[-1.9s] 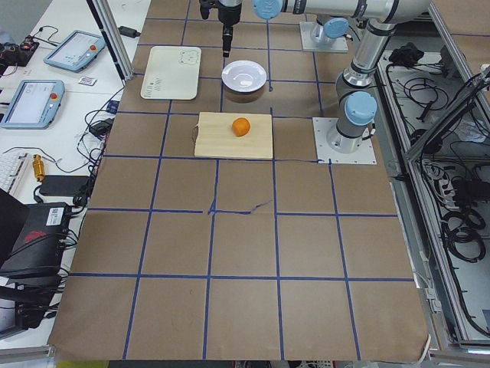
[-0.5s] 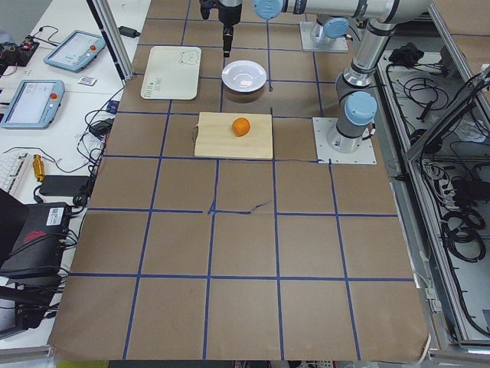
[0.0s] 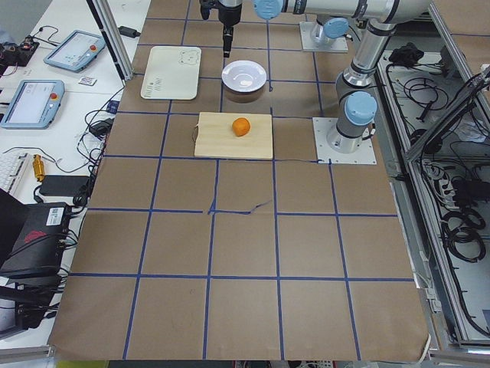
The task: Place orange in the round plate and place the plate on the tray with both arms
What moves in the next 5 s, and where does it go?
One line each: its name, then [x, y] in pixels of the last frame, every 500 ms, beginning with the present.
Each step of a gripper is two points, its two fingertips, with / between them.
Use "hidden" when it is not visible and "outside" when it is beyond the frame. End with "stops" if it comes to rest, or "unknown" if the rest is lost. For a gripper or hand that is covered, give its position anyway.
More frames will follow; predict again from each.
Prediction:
orange: [241, 127] [241, 127] [241, 127] [241, 127] [242, 127] [245, 128] [244, 119] [245, 99] [251, 72] stops
robot's left gripper: [228, 59]/[228, 44] [231, 59]/[232, 44] [241, 77]/[242, 62] [244, 111]/[252, 98] [240, 128]/[251, 116] [239, 132]/[249, 122] [237, 130]/[246, 122] [240, 103]/[244, 92] [248, 79]/[249, 68] [244, 79]/[246, 66] [235, 67]/[236, 53]

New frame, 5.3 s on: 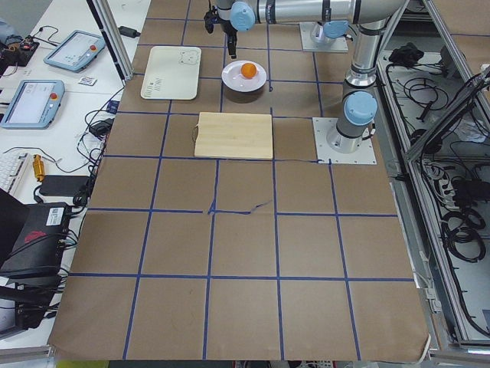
orange: [248, 71] [248, 72] [247, 73] [247, 74] [246, 74] [240, 75] [234, 75] [226, 72] [215, 65] [205, 59] [193, 61]
white round plate: [244, 76] [244, 76] [244, 76] [244, 76] [244, 76] [242, 75] [240, 74] [234, 70] [224, 63] [213, 56] [202, 58]
robot's left gripper: [235, 60]/[236, 44] [240, 47]/[241, 31] [236, 55]/[235, 40] [232, 60]/[229, 45] stops
robot's right gripper: outside [228, 18]/[230, 10] [228, 45]/[230, 40] [226, 61]/[227, 58] [227, 70]/[227, 67] [233, 75]/[232, 71] [233, 75]/[232, 74] [230, 70]/[230, 70] [226, 64]/[226, 64] [210, 52]/[210, 52] [185, 50]/[185, 50]

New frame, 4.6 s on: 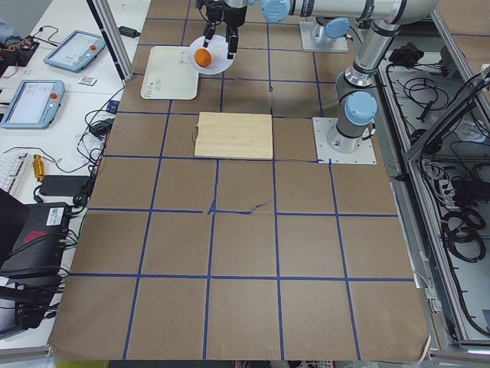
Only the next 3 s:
orange: [203, 57] [191, 62] [179, 66] [168, 71] [171, 73] stops
white round plate: [211, 54] [199, 59] [188, 64] [176, 68] [177, 71] stops
robot's right gripper: [205, 50]/[205, 50] [181, 51]/[181, 51] [169, 59]/[169, 59] [171, 65]/[171, 65] [171, 65]/[171, 64] [169, 51]/[169, 48] [189, 24]/[191, 19]

